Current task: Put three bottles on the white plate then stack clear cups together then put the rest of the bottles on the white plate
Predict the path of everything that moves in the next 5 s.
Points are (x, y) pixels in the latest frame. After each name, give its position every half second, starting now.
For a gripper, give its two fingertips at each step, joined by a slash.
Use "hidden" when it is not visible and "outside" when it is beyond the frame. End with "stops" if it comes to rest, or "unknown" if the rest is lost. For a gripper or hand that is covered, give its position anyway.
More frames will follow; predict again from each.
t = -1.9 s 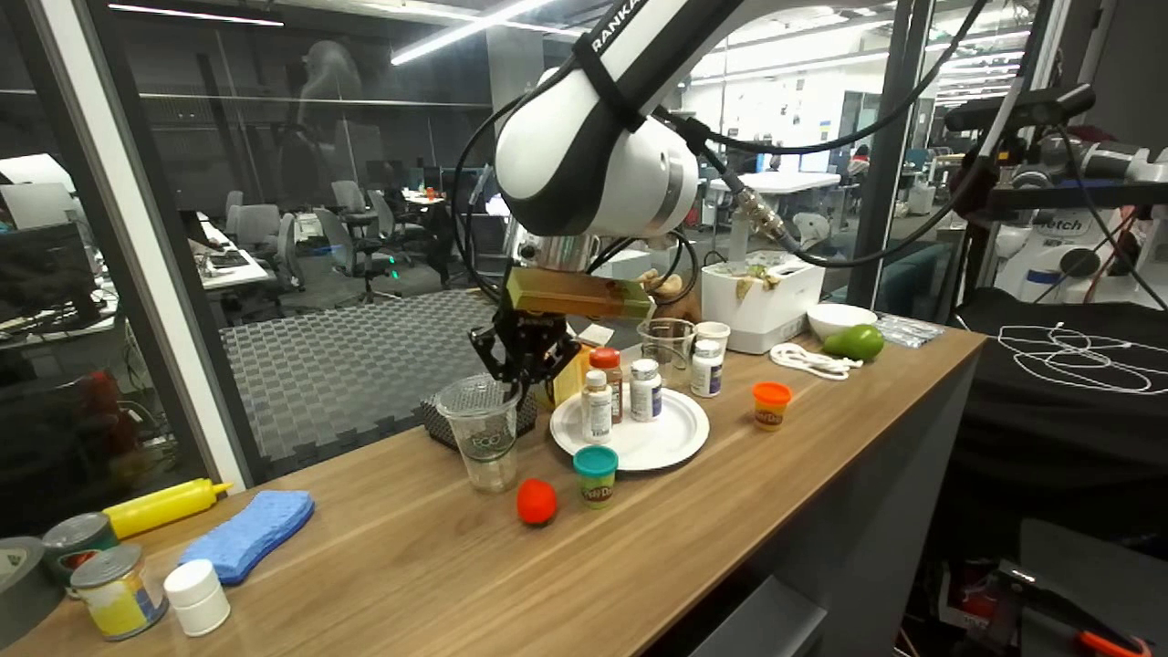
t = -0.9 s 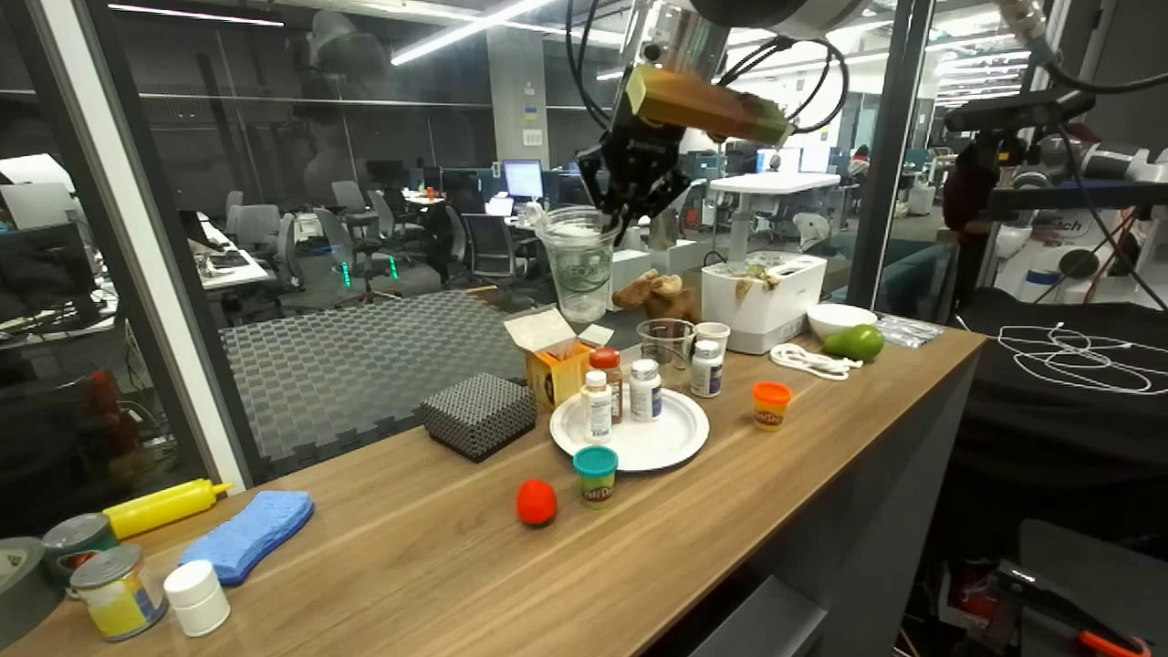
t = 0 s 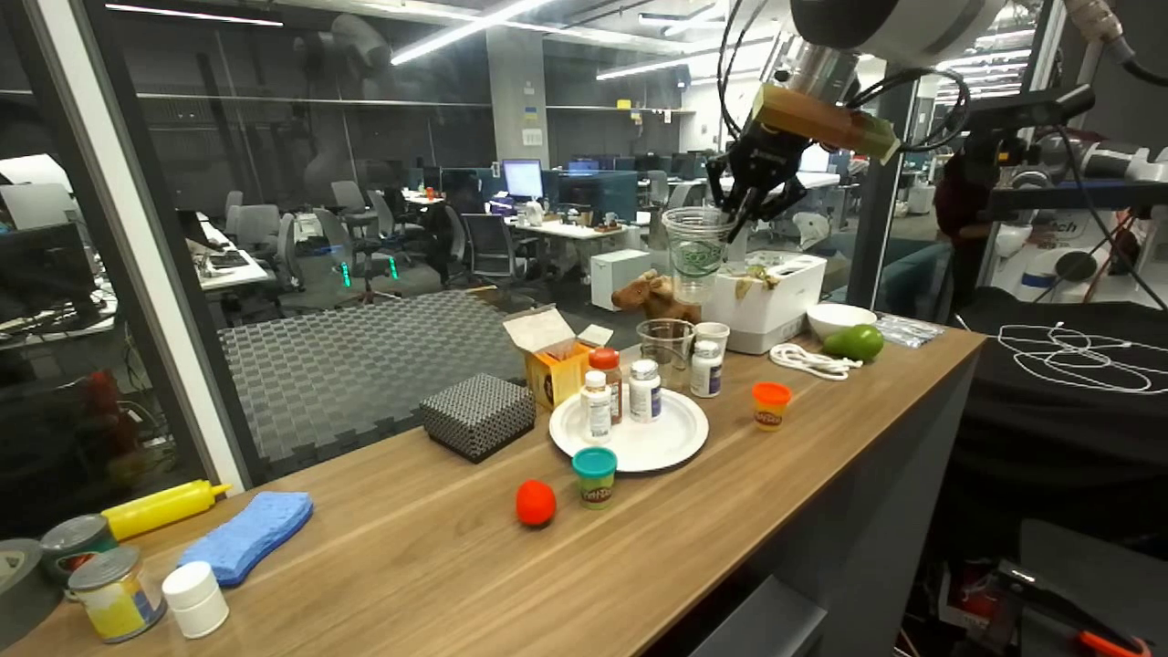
clear plastic cup with green logo: (695, 252) (690, 276) (680, 279) (673, 295) (671, 315) (669, 336) (668, 350) stops
gripper: (728, 242)/(723, 241) (723, 270)/(719, 268) (712, 270)/(708, 268) (703, 284)/(699, 283) (703, 293)/(683, 287) (710, 278)/(661, 265) (738, 285)/(687, 282) (798, 324)/(762, 338) (778, 324)/(763, 349) (745, 326)/(727, 346) (733, 333)/(716, 348)

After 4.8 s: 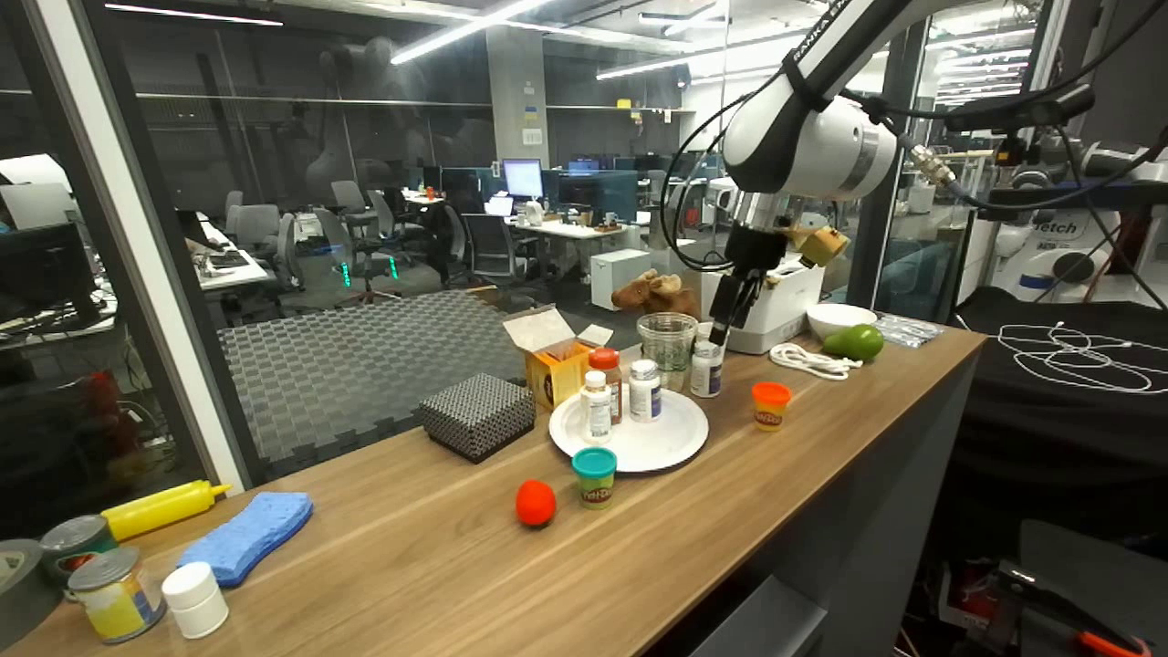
white pill bottle with blue label: (706, 369) (706, 369) (706, 368) (705, 367) (714, 367) (714, 370) (695, 377) (682, 383) (677, 390) (673, 397) (667, 399)
gripper: (737, 329)/(719, 346) (733, 342)/(716, 357) (726, 344)/(708, 360) (717, 354)/(707, 363) (720, 346)/(712, 356) (725, 353)/(717, 367) (698, 351)/(689, 367) (690, 362)/(679, 378) (686, 374)/(675, 389) (681, 373)/(669, 388) (675, 380)/(660, 394)

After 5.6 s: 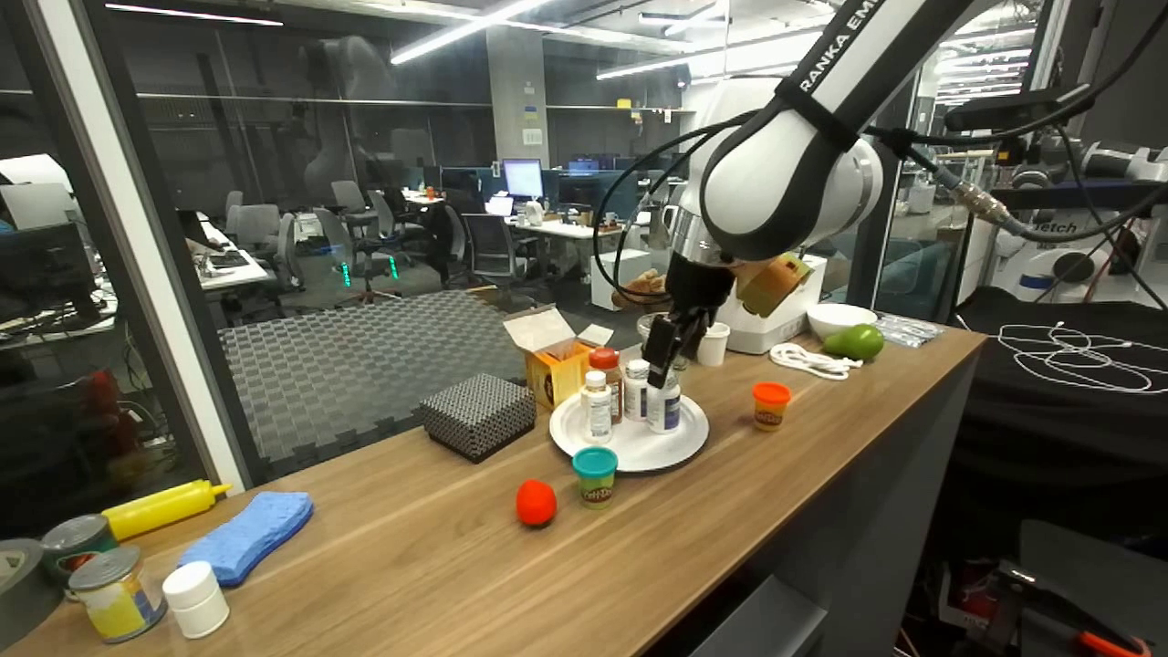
Play-Doh tub with orange lid: (770, 403) (770, 403) (770, 403) (770, 403) (770, 403) (771, 403) (773, 403) (772, 402) (752, 389) (708, 382) (675, 394)
gripper: (685, 359)/(657, 386) (756, 369)/(725, 392) (806, 364)/(767, 377) (839, 370)/(797, 384) (824, 380)/(779, 390) (806, 378)/(759, 385) (796, 389)/(752, 396) (783, 398)/(756, 402) (765, 377)/(737, 382) (718, 370)/(689, 378) (679, 382)/(654, 394)

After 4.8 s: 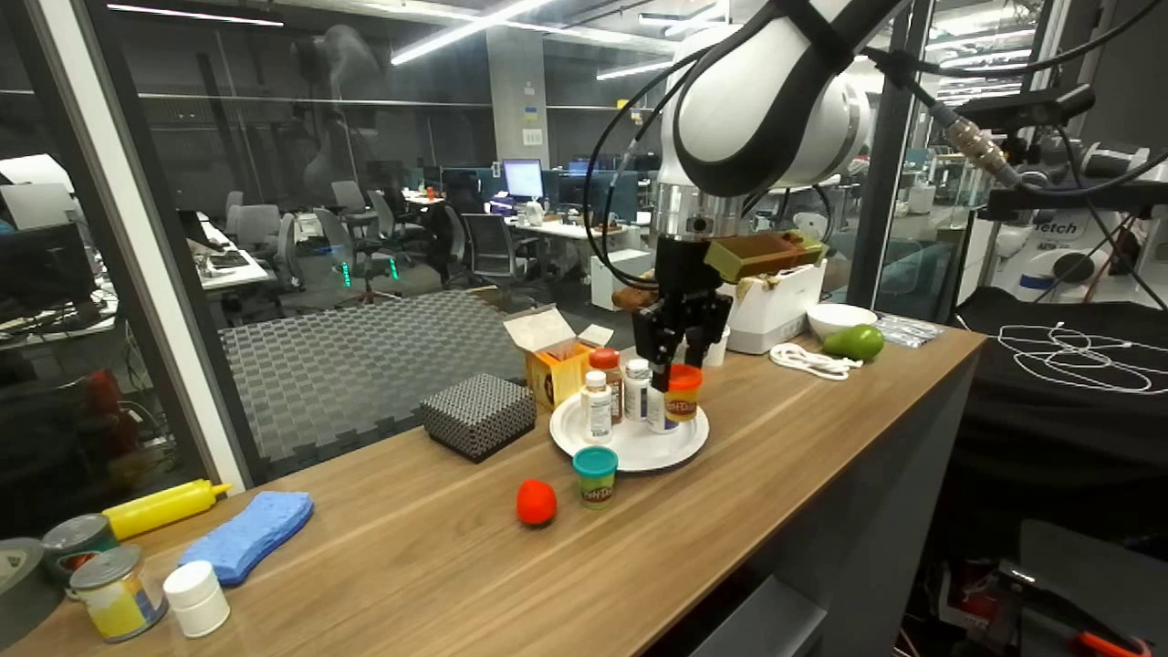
Play-Doh tub with orange lid: (681, 392) (666, 397) (651, 402) (637, 408) (637, 421) stops
gripper: (691, 379)/(663, 390) (665, 383)/(643, 396) (644, 381)/(625, 394) (642, 394)/(624, 408) (642, 383)/(614, 404) (633, 376)/(602, 399) (628, 380)/(587, 405) (646, 407)/(578, 430) (676, 421)/(604, 438) (658, 450)/(584, 459) (637, 456)/(564, 461)

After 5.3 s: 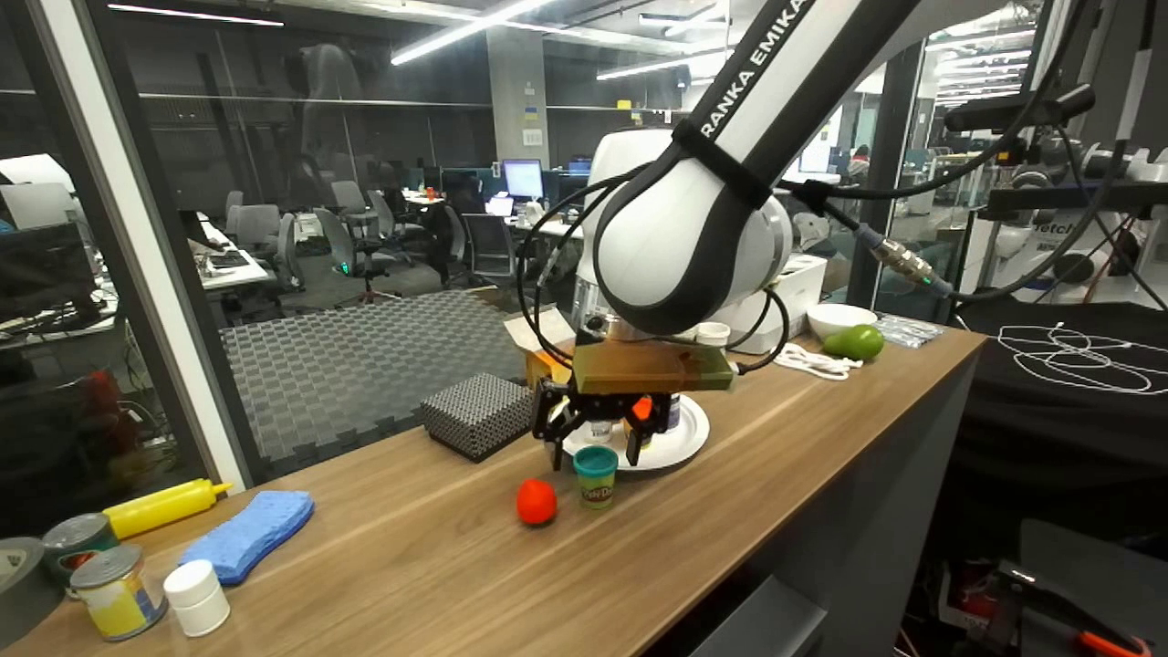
Play-Doh tub with teal lid: (595, 473) (605, 452) (622, 418) (645, 386) (682, 381) (693, 399) (682, 412) (668, 415) stops
gripper: (629, 462)/(558, 467) (606, 473)/(565, 477) (603, 434)/(561, 438) (662, 384)/(625, 386) (694, 373)/(663, 375) (708, 399)/(679, 403) (691, 410)/(663, 414) (679, 410)/(649, 414) (689, 402)/(639, 408) (665, 382)/(612, 396) (640, 469)/(583, 505)

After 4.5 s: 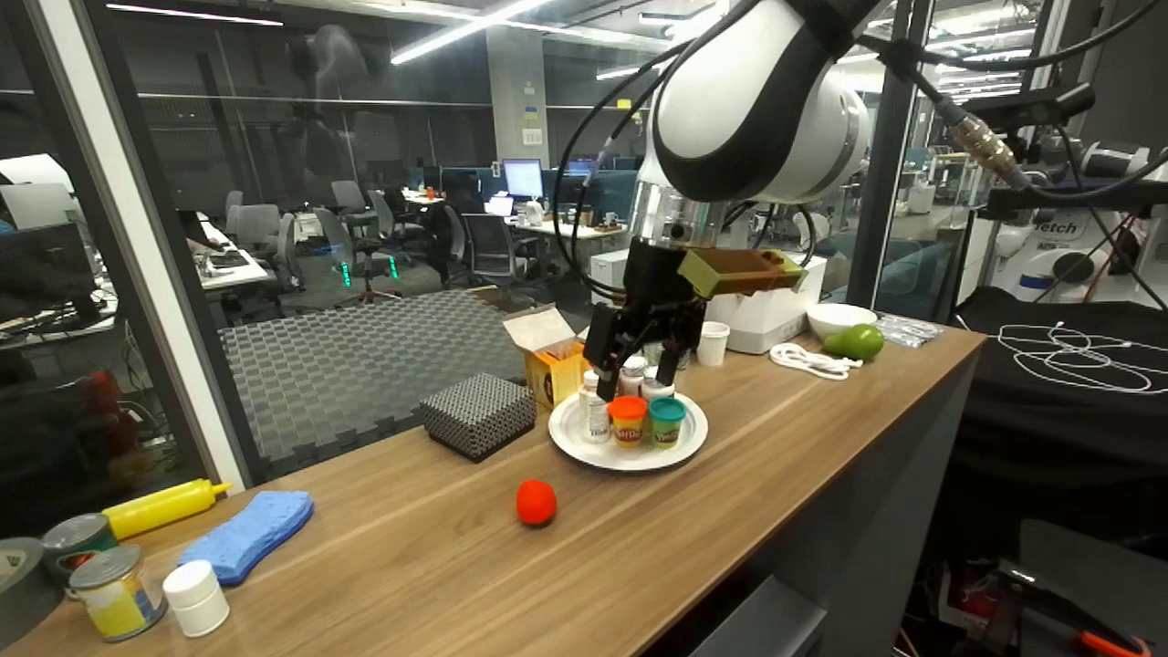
red toy strawberry: (537, 502) (537, 502) (537, 502) (537, 502) (532, 502) (526, 490) (548, 450) (595, 417) (631, 428) stops
gripper: (662, 384)/(608, 400) (638, 475)/(582, 511) (602, 497)/(551, 541) (572, 491)/(525, 538) (552, 507)/(527, 533) (545, 500)/(522, 526) (554, 442)/(531, 465) (618, 423)/(596, 445) (657, 425)/(635, 447) (667, 426)/(642, 453) (672, 415)/(628, 458)

